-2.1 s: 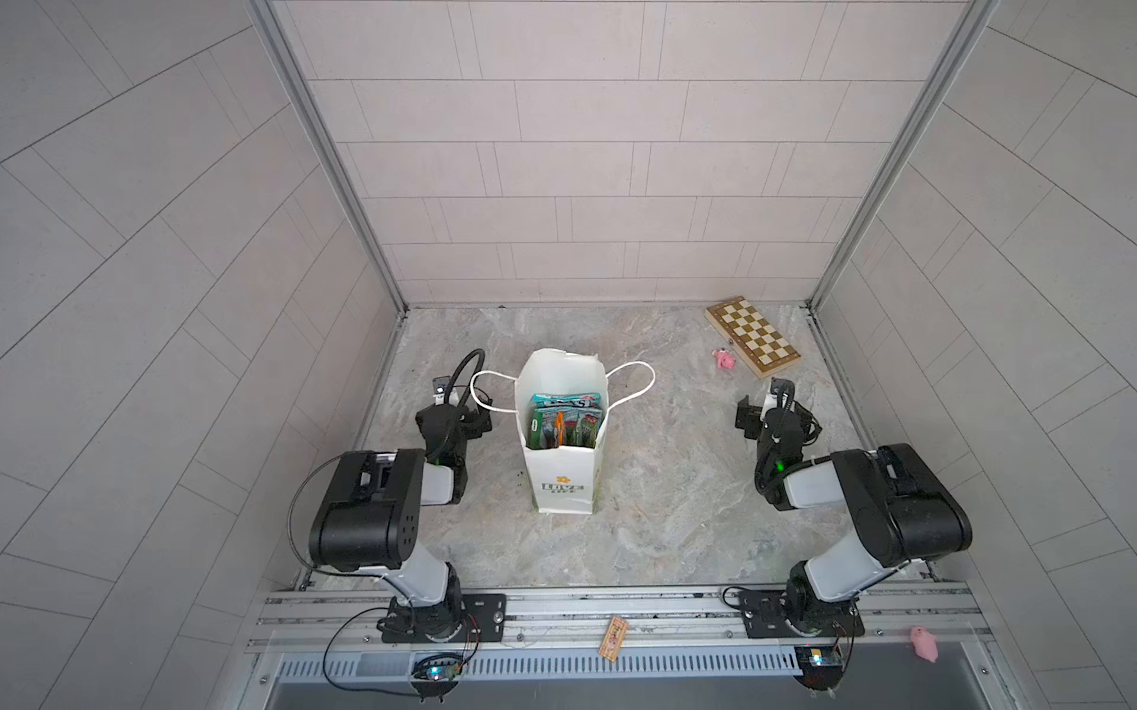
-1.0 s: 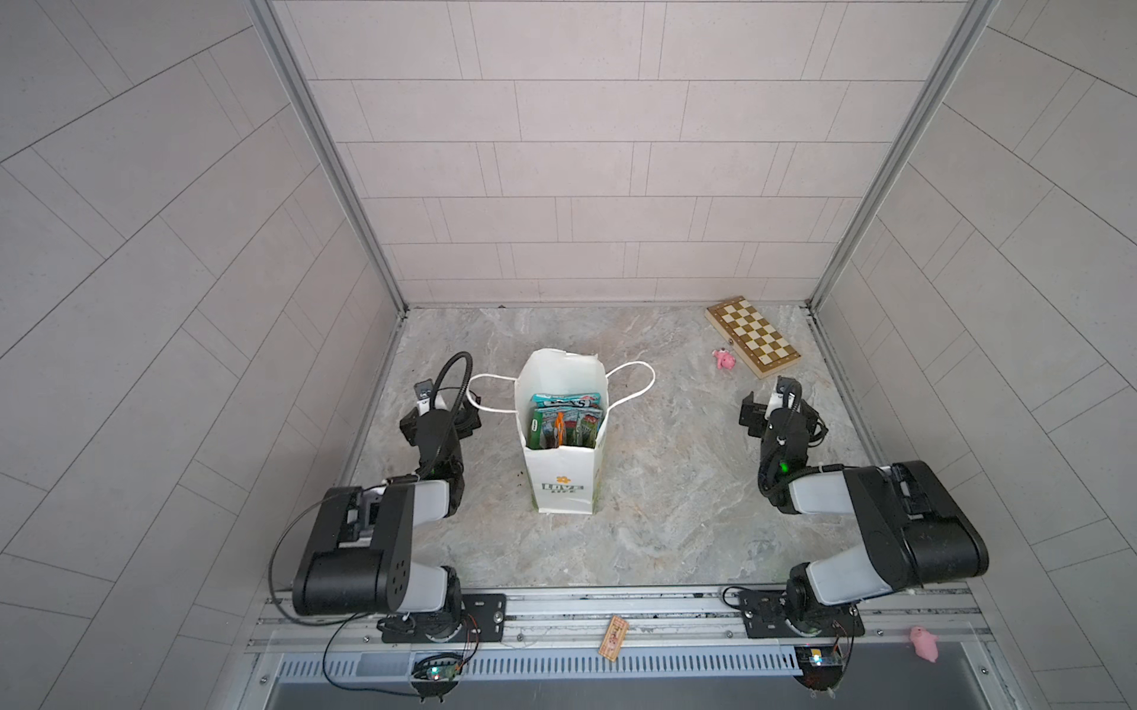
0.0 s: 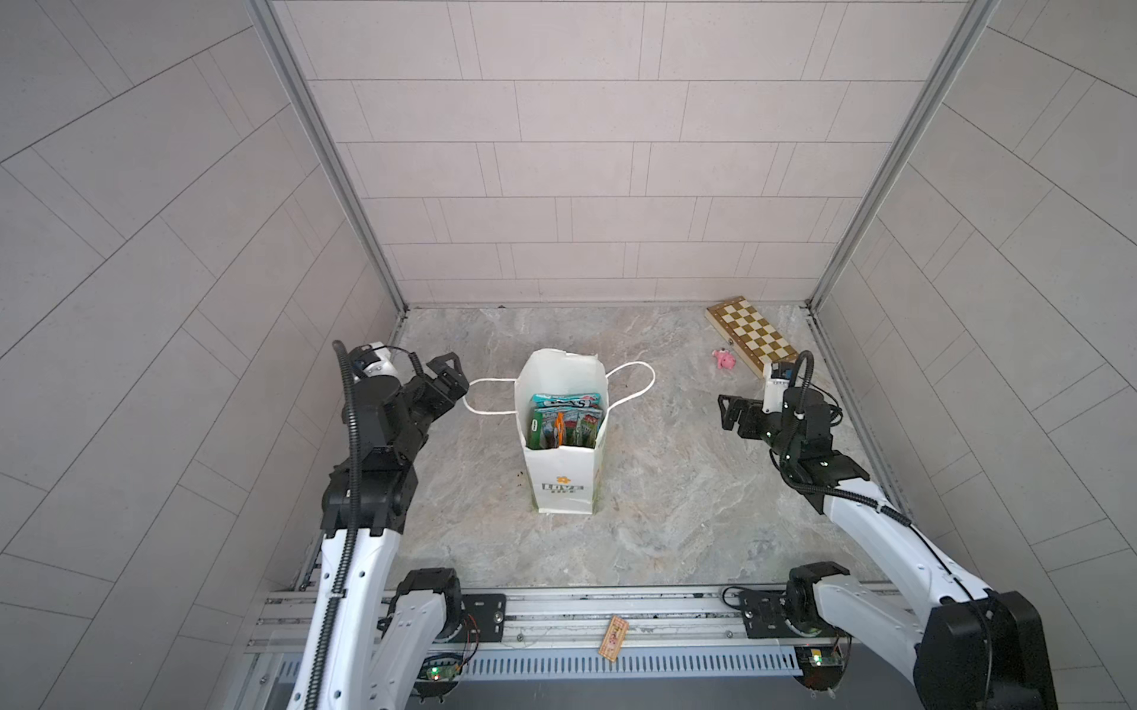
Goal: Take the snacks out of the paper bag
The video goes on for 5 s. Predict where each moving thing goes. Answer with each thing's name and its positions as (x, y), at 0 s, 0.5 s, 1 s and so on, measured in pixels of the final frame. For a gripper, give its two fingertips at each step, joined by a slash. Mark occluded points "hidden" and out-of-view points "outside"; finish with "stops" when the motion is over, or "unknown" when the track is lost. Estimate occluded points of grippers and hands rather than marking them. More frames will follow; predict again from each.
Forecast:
white paper bag: (563, 431) (563, 431) (563, 431) (560, 430) (548, 414) (529, 381) (518, 357) (519, 361) (539, 381) (552, 395) (550, 398)
teal and red candy packet: (565, 401) (565, 401) (565, 401) (565, 401) (562, 387) (550, 358) (538, 334) (538, 338) (555, 358) (567, 372) (568, 375)
teal Fox's candy packet: (568, 412) (568, 412) (568, 412) (568, 412) (561, 396) (546, 365) (534, 340) (533, 343) (550, 362) (562, 375) (562, 378)
yellow-green Fox's candy packet: (581, 431) (581, 431) (581, 431) (581, 431) (565, 420) (544, 390) (528, 366) (527, 366) (543, 388) (551, 402) (550, 408)
orange snack packet: (560, 430) (560, 430) (560, 430) (560, 430) (548, 415) (530, 385) (516, 361) (515, 360) (533, 376) (542, 390) (543, 393)
left gripper: (451, 355)/(467, 383) (481, 364)/(481, 383) (489, 370)/(487, 377) (492, 353)/(491, 359) (499, 318)/(499, 324) (506, 284)/(506, 289) (513, 272)/(513, 278) (525, 294)/(525, 300) (550, 320)/(549, 325) (565, 340)/(563, 346) (562, 344)/(560, 350)
right gripper: (723, 426)/(719, 398) (710, 435)/(702, 406) (696, 445)/(684, 416) (653, 466)/(635, 438) (611, 469)/(594, 442) (569, 443)/(556, 417) (549, 425)/(540, 400) (579, 439)/(572, 413) (630, 431)/(624, 404) (641, 427)/(629, 400) (604, 444)/(583, 420)

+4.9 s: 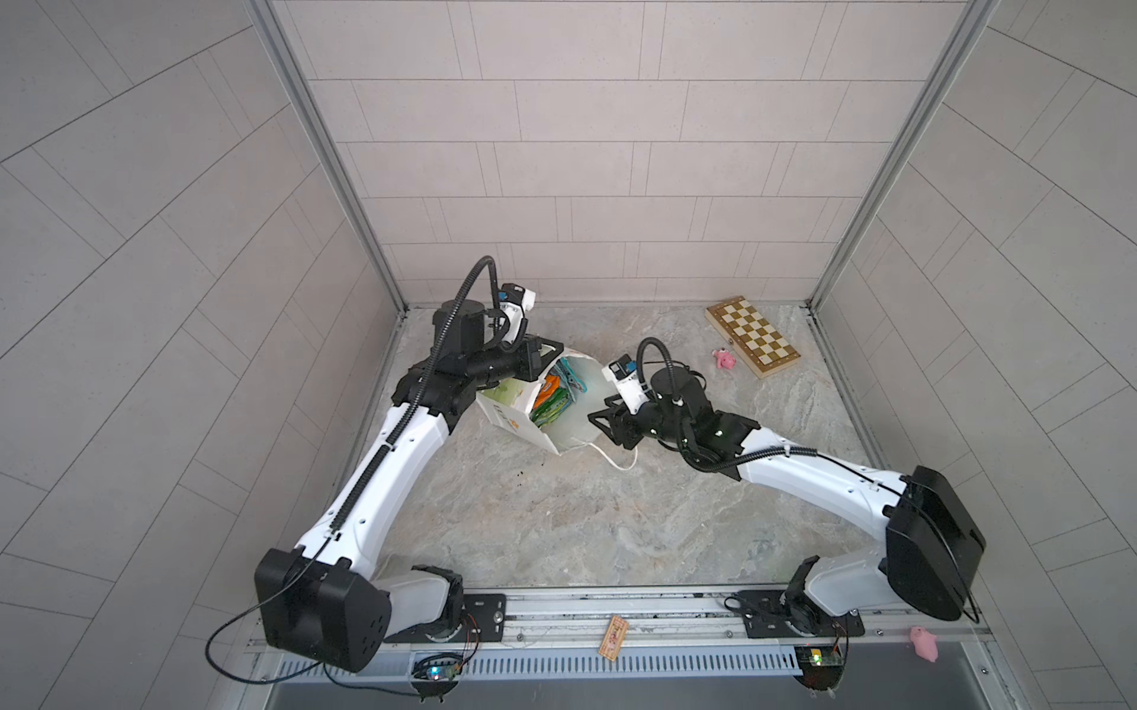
teal and red candy packet: (568, 375) (565, 376) (565, 376) (562, 376) hidden hidden (559, 377) (567, 382) (576, 389) (588, 387) (627, 371)
right gripper: (609, 442)/(588, 417) (585, 454)/(565, 433) (570, 438)/(558, 417) (563, 424)/(552, 402) (557, 411)/(549, 396) (556, 406)/(553, 399) (567, 414)/(563, 407) (576, 417)/(572, 410) (586, 417)/(583, 410) (606, 408)/(602, 401) (645, 386)/(641, 379)

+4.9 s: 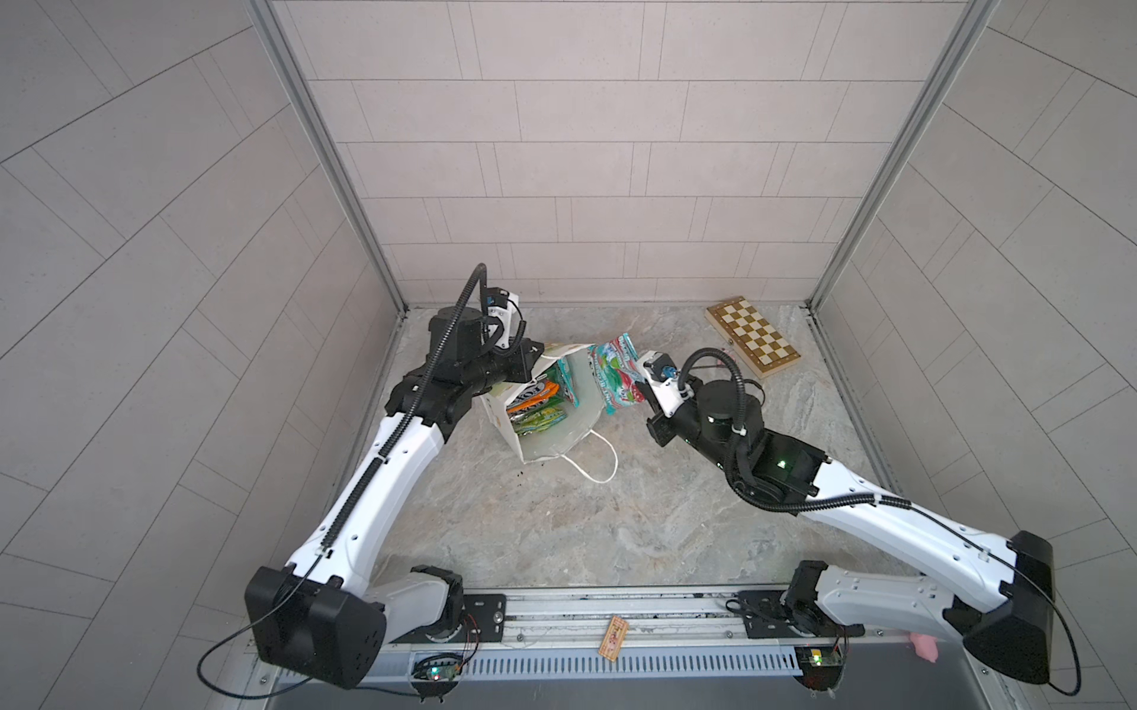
teal and red candy packet: (618, 371) (650, 371) (652, 359) (629, 350) (625, 351) stops
left gripper: (544, 344)/(542, 350) (547, 344)/(545, 350) (552, 348)/(550, 354) (556, 357)/(554, 362) (558, 362)/(556, 367) (558, 362)/(556, 367) (558, 362)/(556, 367) (558, 362)/(556, 367) (558, 362)/(556, 367) (553, 359)/(551, 364) (551, 356)/(549, 361)
right gripper: (640, 389)/(636, 382) (659, 377)/(656, 370) (655, 360)/(653, 353) (639, 356)/(638, 350) (636, 362)/(636, 357) (639, 375)/(638, 361) (650, 388)/(636, 369) (610, 430)/(590, 407) (578, 446)/(558, 427) (580, 437)/(563, 415) (577, 427)/(562, 404)

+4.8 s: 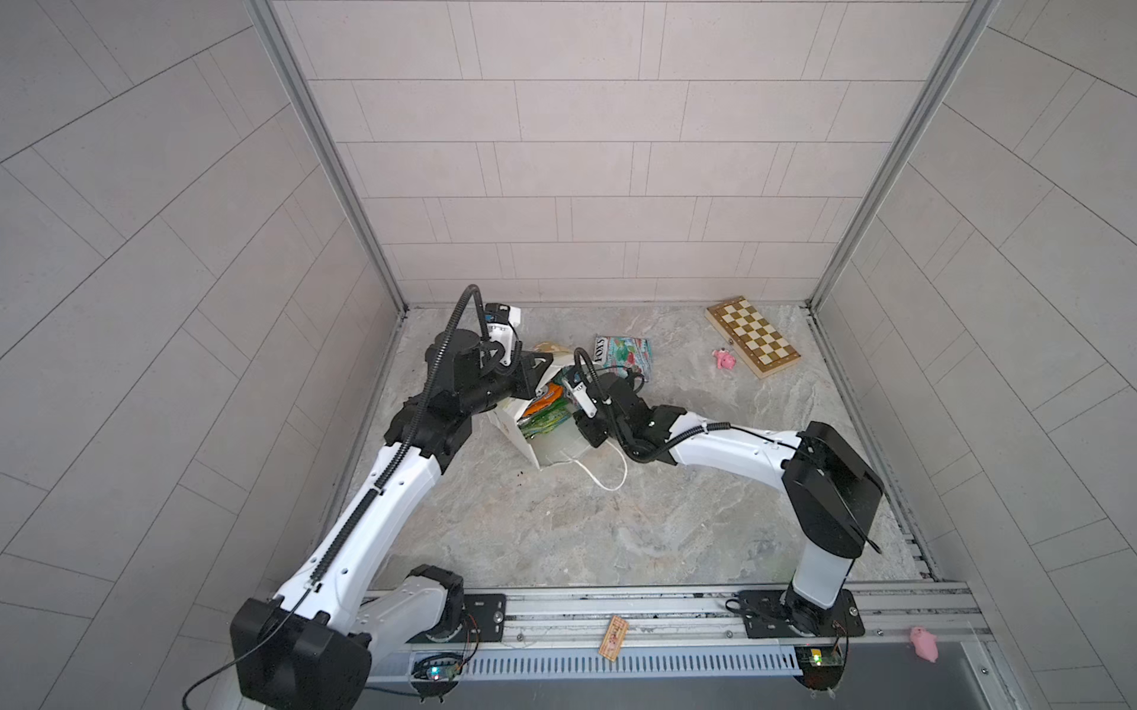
teal Fox's candy packet: (565, 387) hidden hidden hidden hidden hidden (577, 394) (596, 388) (635, 371) (689, 360) (688, 362)
right gripper: (581, 430)/(565, 406) (570, 423)/(558, 401) (562, 414)/(554, 398) (556, 405)/(551, 396) (554, 403)/(551, 396) (568, 406)/(565, 399) (576, 408)/(573, 401) (596, 407)/(592, 400) (636, 388)/(633, 381) (682, 370)/(680, 363) (681, 367)/(679, 361)

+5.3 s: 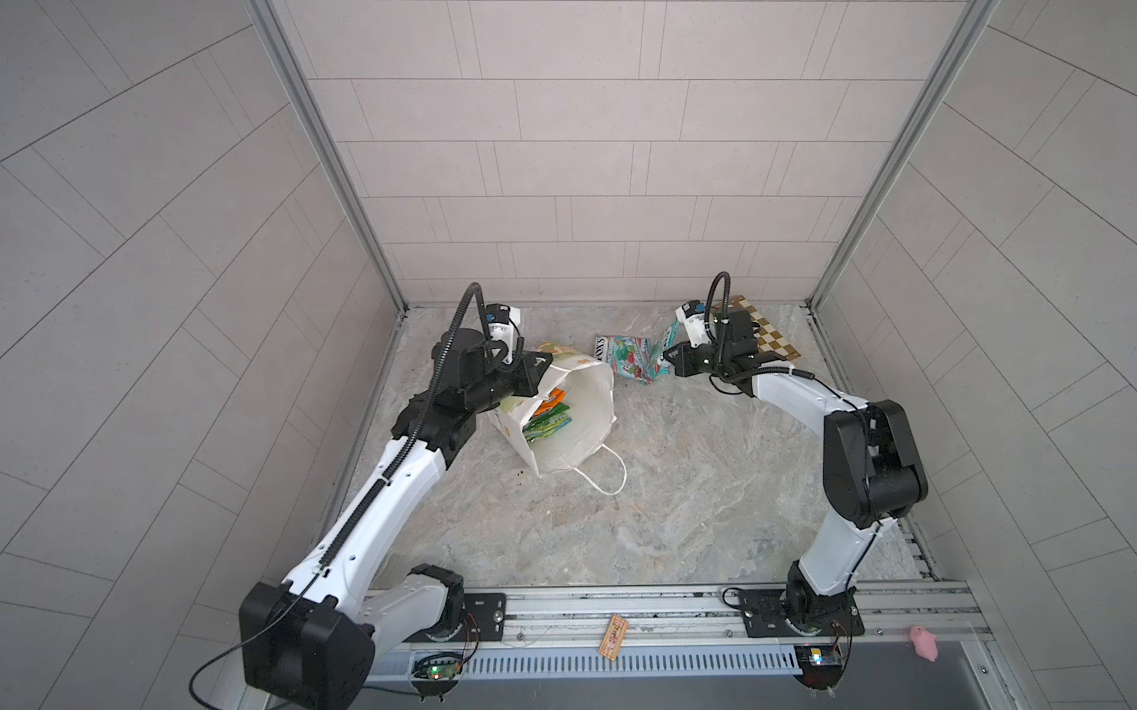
right gripper: (666, 357)/(664, 351) (685, 365)/(685, 359) (697, 372)/(697, 366) (696, 371)/(695, 361) (685, 381)/(681, 366) (652, 427)/(632, 405) (606, 446)/(586, 425) (598, 430)/(582, 411) (587, 441)/(569, 423) (564, 436)/(551, 418) (546, 417)/(547, 398)

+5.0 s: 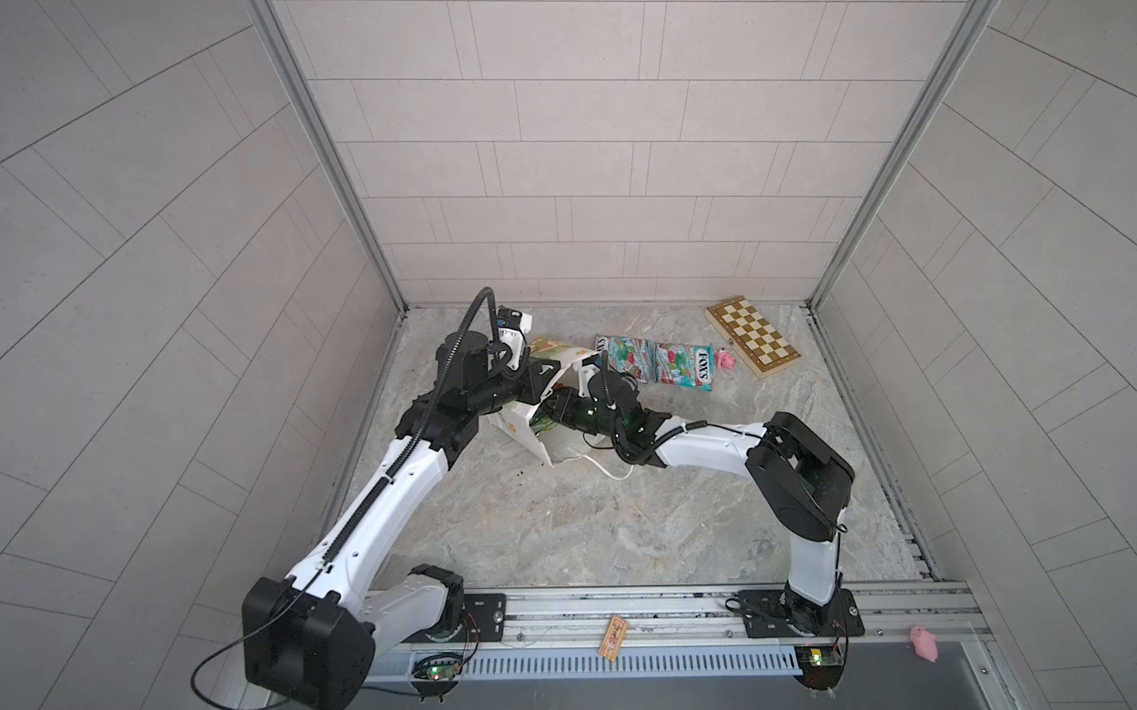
yellow-green Fox's candy packet: (549, 412) (547, 414) (545, 412) (546, 406) (548, 402) (553, 397) (564, 395) (574, 393) (598, 391) (611, 402) (624, 412)
right gripper: (545, 415)/(547, 396) (545, 412)/(551, 390) (545, 408)/(549, 389) (544, 400)/(547, 386) (543, 395)/(545, 388) (545, 393)/(547, 386) (563, 389)/(564, 382) (580, 386)/(580, 379) (605, 387)/(605, 380) (618, 395)/(618, 388) (631, 404)/(631, 396)

